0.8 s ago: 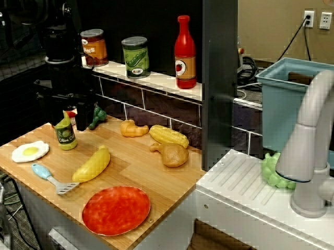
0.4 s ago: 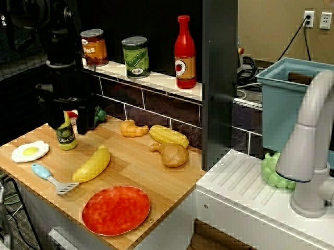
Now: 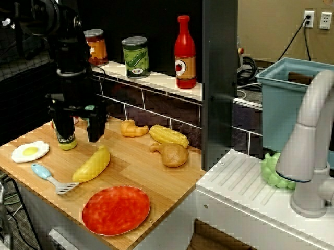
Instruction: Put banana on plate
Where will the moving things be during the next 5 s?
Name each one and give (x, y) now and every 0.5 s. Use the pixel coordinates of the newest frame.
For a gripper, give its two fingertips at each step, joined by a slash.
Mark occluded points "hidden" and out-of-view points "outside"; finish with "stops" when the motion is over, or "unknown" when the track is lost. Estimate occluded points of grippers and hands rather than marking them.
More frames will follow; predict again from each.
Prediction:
yellow toy banana: (93, 165) (93, 165) (93, 165) (93, 165) (90, 165) (87, 165) (85, 160) (81, 154) (69, 163) (63, 193) (74, 201)
black robot gripper: (66, 137)/(94, 141) (75, 139)/(100, 143) (78, 142)/(102, 147) (79, 145)/(103, 151) (78, 153)/(102, 159) (76, 163)/(102, 170) (76, 159)/(101, 167) (74, 151)/(98, 160) (65, 158)/(88, 170) (63, 187)/(85, 201) (75, 195)/(97, 210)

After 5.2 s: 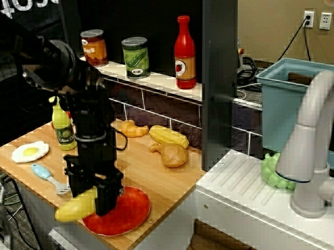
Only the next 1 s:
yellow toy banana: (80, 204) (92, 223) (91, 222)
black robot gripper: (81, 199)/(103, 214) (80, 206)/(106, 217) (80, 206)/(106, 217)

